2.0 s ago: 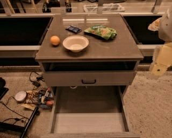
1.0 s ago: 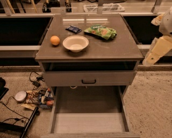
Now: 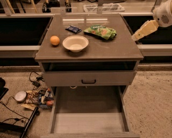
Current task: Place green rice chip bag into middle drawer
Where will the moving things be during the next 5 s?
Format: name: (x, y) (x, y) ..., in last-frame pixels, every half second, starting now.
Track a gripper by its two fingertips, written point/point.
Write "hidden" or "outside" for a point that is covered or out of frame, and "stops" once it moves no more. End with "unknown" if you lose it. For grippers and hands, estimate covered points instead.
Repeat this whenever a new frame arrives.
robot gripper: (133, 39)/(153, 12) (127, 38)/(147, 12) (112, 37)/(130, 15) (100, 38)/(116, 16) (95, 38)/(110, 17) (92, 39)/(106, 18) (92, 38)/(105, 19) (95, 37)/(105, 19) (97, 35)/(104, 21) (99, 34)/(103, 25) (100, 32)/(102, 27)

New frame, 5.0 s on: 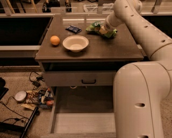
green rice chip bag: (102, 30) (104, 28) (110, 21) (121, 18) (135, 18) (139, 50) (146, 80) (140, 84) (122, 93) (106, 104) (96, 109)
robot gripper: (100, 32)/(102, 27) (103, 29)/(104, 24) (109, 22)/(112, 16) (119, 19)/(122, 12) (134, 19)/(139, 12) (139, 52)/(144, 43) (147, 84)/(152, 75) (141, 87)/(146, 79) (123, 96)/(126, 89) (107, 106)/(111, 100) (97, 110)/(100, 104)

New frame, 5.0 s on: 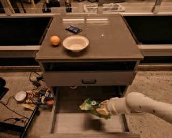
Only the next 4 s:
green rice chip bag: (96, 109) (92, 109) (92, 109) (93, 114) (94, 119) stops
robot gripper: (97, 110)/(100, 104) (93, 111)/(97, 105) (93, 111)/(96, 105) (92, 112)/(97, 104) (91, 117)/(100, 101) (91, 121)/(104, 96) (94, 118)/(107, 93) (102, 114)/(112, 84) (112, 103)/(120, 69)

